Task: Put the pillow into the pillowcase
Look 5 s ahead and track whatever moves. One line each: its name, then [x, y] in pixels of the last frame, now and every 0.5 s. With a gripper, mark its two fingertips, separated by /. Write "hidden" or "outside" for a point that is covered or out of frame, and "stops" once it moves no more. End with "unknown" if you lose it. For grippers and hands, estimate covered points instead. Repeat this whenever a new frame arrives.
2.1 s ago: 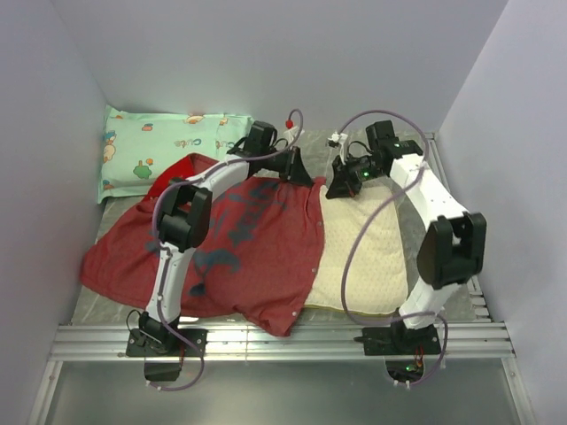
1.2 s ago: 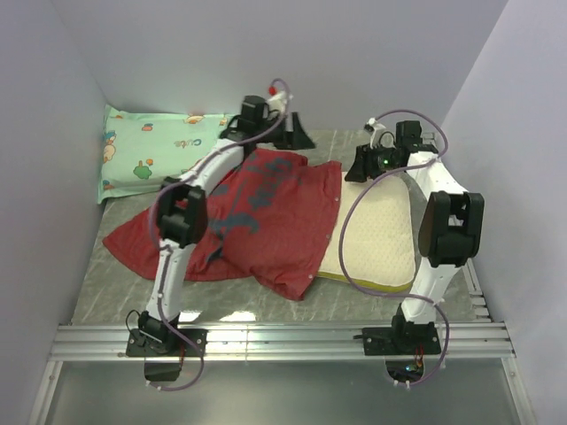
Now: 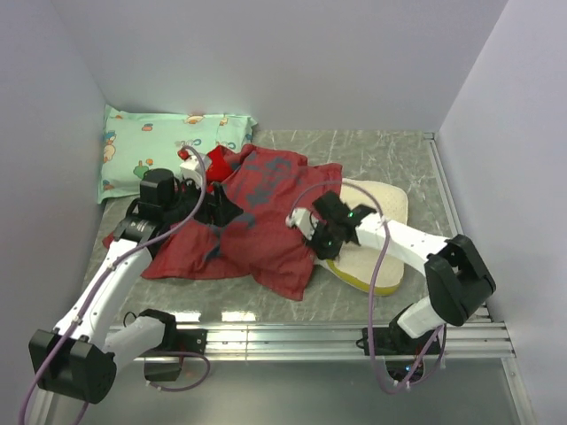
red patterned pillowcase: [250, 221] [241, 214] [233, 207] [227, 202] [227, 204] [228, 205] [238, 213] [237, 229] [232, 244] [237, 244] [232, 243]
cream pillow with yellow band: [338, 228] [330, 221] [322, 213] [316, 210] [313, 215] [312, 217] [313, 217] [310, 224] [319, 241] [328, 238] [327, 238]
robot's left gripper: [223, 203]/[242, 210] [226, 211]/[245, 235] [256, 210]/[267, 240] [232, 190]/[248, 222] [268, 212]/[271, 239] [291, 226]/[291, 226] [332, 241]/[332, 241] [326, 258]/[325, 271] [242, 177]/[255, 184] [264, 210]/[281, 218] [318, 220]/[336, 229]
robot's right gripper: [321, 256]/[321, 256] [307, 185]/[307, 185] [308, 179]/[308, 178] [305, 186]/[305, 186] [302, 192]/[302, 192] [300, 193]/[300, 193] [292, 187]/[292, 187] [294, 198]/[294, 198] [295, 267]/[298, 262] [343, 245]/[357, 232] [369, 223]/[389, 225]

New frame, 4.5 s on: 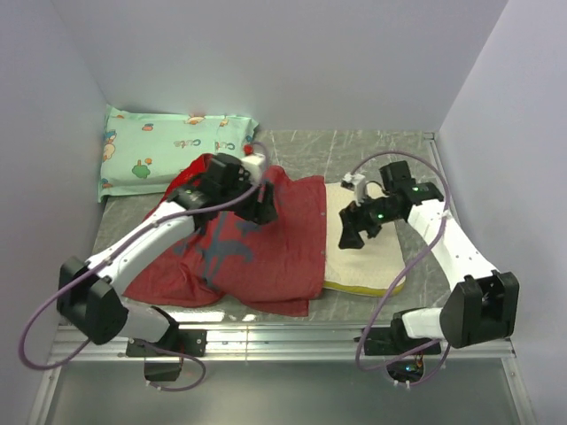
red patterned pillowcase: [237, 244] [233, 243] [228, 241] [230, 240] [236, 237] [231, 238] [225, 241] [228, 212] [233, 189] [246, 198] [248, 189]
cream pillow with yellow band: [328, 238] [327, 238] [326, 237] [321, 242] [320, 246] [320, 247] [320, 247] [318, 224] [319, 209] [329, 223] [331, 210]
robot's left gripper: [260, 209]/[277, 216] [316, 219]/[334, 228] [308, 218]/[319, 223] [343, 212]/[343, 212] [338, 233]/[338, 233] [287, 178]/[297, 184] [192, 167]/[206, 163] [191, 184]/[206, 182] [179, 155]/[194, 158] [202, 195]/[224, 213] [270, 202]/[290, 223]
robot's right gripper: [339, 246]/[353, 231] [369, 223]/[389, 225] [366, 228]/[378, 230] [352, 233]/[355, 234] [351, 236]/[357, 240] [336, 213]/[354, 195] [272, 290]/[278, 260] [276, 282]/[277, 280] [290, 171]/[290, 170] [303, 199]/[304, 199] [294, 168]/[294, 169]

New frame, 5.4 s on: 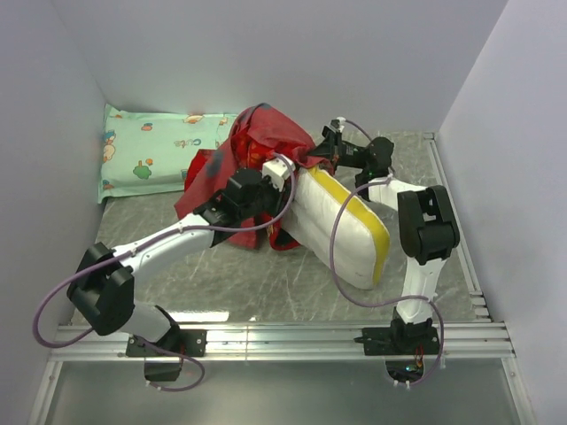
red patterned pillowcase: [248, 173] [256, 197] [263, 221] [263, 218] [256, 211] [249, 205] [251, 229] [253, 240] [254, 240] [266, 239] [267, 241]
cream pillow with yellow band: [325, 212] [341, 217] [358, 223] [354, 220] [344, 217] [333, 214] [325, 242] [322, 253] [322, 254] [332, 263] [331, 261]
robot's left gripper: [287, 194]/[292, 198] [332, 228]/[332, 231] [328, 227]/[333, 243] [219, 174]/[241, 190] [233, 188]/[233, 188] [200, 169]/[200, 169] [179, 194]/[195, 217] [306, 177]/[324, 190] [335, 203]/[335, 203] [367, 180]/[367, 180] [297, 185]/[311, 190]
robot's right gripper: [299, 160]/[298, 162] [316, 152]/[314, 161] [318, 162]/[318, 162] [320, 163]/[320, 163] [320, 150]/[320, 150] [290, 180]/[290, 180] [322, 197]/[335, 188] [369, 209]/[388, 212] [369, 228]/[369, 228] [351, 222]/[351, 222] [384, 228]/[402, 234]

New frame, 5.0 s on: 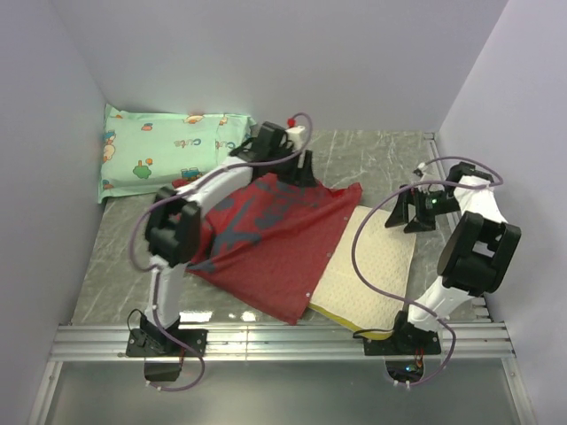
red patterned pillowcase: [268, 241] [267, 237] [275, 228] [275, 225] [276, 222] [269, 221] [263, 220] [257, 218] [253, 218] [252, 218] [242, 247]
cream pillow with yellow band: [332, 261] [328, 252] [342, 227] [339, 223] [337, 219] [333, 218] [327, 223] [321, 228] [317, 232] [317, 233] [316, 243]
robot's left gripper: [303, 182]/[317, 187] [285, 234]/[285, 234] [342, 198]/[342, 198] [266, 213]/[279, 224] [303, 223]/[303, 223] [274, 193]/[288, 203] [304, 260]/[298, 281] [307, 285]/[288, 298] [308, 294]/[288, 304] [307, 292]/[307, 292] [340, 296]/[340, 296]
robot's right gripper: [385, 226]/[403, 231] [365, 222]/[365, 222] [364, 192]/[365, 192] [381, 223]/[395, 231] [362, 218]/[362, 218] [358, 208]/[358, 208] [356, 221]/[356, 221] [355, 224]/[355, 224] [354, 229]/[354, 229] [349, 233]/[349, 233] [336, 241]/[336, 241]

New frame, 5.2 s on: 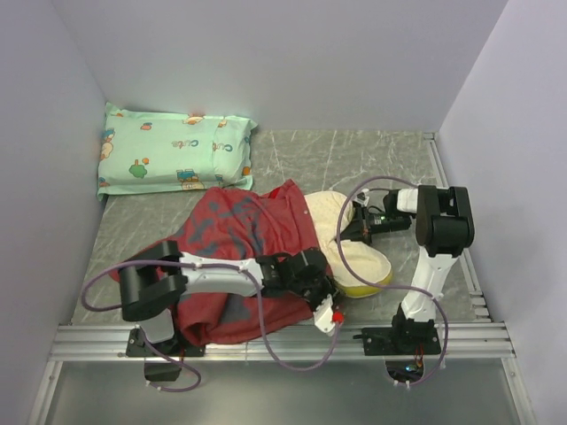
red patterned pillowcase: [237, 263] [232, 265] [228, 267] [227, 266] [227, 263] [238, 254] [256, 233] [259, 222] [261, 222] [259, 238] [252, 253]
cream pillow with yellow band: [315, 249] [312, 249] [309, 250] [309, 251] [309, 252] [306, 251] [303, 241] [307, 235] [307, 246] [313, 249] [319, 250]
robot's left gripper: [345, 291]/[336, 301] [271, 156]/[281, 180] [272, 201]/[276, 205] [323, 196]/[324, 197] [236, 165]/[246, 173] [280, 204]/[280, 204] [322, 175]/[327, 179] [220, 198]/[227, 221] [228, 270]/[229, 289] [263, 292]/[263, 292] [298, 308]/[298, 308]
robot's right gripper: [335, 242]/[335, 243] [345, 230]/[355, 239] [331, 221]/[337, 224] [333, 226]/[333, 226] [343, 224]/[348, 227] [338, 236]/[338, 236] [336, 220]/[336, 220] [347, 209]/[354, 217] [348, 234]/[361, 244] [345, 245]/[345, 245] [339, 242]/[339, 242]

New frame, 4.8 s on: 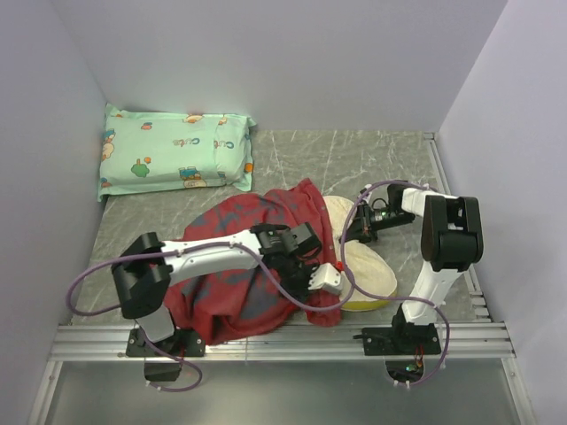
red patterned pillowcase: [254, 261] [248, 241] [254, 234] [254, 234] [254, 233] [249, 218] [248, 245] [260, 196] [256, 197] stops
cream pillow with yellow band: [322, 254] [314, 244] [324, 230] [325, 228] [325, 227] [332, 209] [359, 232] [342, 186] [336, 202] [332, 208] [330, 212]
robot's left gripper: [302, 304]/[302, 304] [285, 282]/[285, 282] [271, 229]/[274, 259] [213, 244]/[225, 270] [215, 260]/[219, 291] [231, 225]/[232, 228] [228, 219]/[229, 223] [212, 123]/[232, 126] [209, 200]/[230, 211] [207, 189]/[225, 201] [234, 190]/[246, 206]
robot's right gripper: [339, 242]/[339, 242] [339, 236]/[339, 236] [380, 209]/[394, 210] [326, 266]/[336, 237] [319, 276]/[321, 258] [335, 215]/[335, 213] [347, 207]/[348, 204] [335, 142]/[350, 129] [328, 168]/[343, 158] [318, 201]/[325, 194] [315, 210]/[320, 202]

